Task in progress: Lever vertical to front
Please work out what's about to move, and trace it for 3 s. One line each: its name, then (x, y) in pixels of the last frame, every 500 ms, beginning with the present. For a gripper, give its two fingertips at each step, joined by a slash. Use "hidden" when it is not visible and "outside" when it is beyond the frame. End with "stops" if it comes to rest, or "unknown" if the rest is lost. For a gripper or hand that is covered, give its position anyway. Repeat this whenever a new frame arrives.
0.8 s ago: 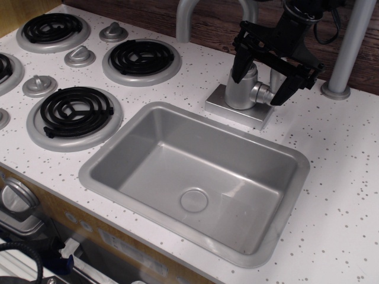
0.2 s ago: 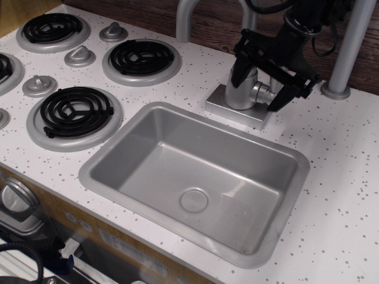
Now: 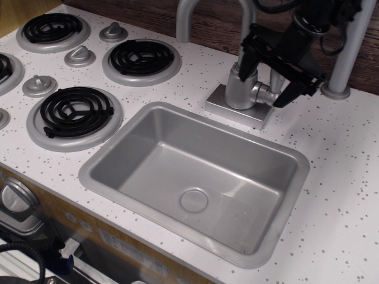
silver faucet lever: (277, 82) (277, 82) (277, 82) (277, 82) (277, 82) (270, 94) (265, 104)
black robot gripper: (242, 81)/(275, 106) (253, 71)/(285, 96) (262, 63)/(291, 87) (270, 59)/(292, 78) (272, 63)/(285, 72) (261, 90)/(274, 99) (260, 105)/(267, 108)

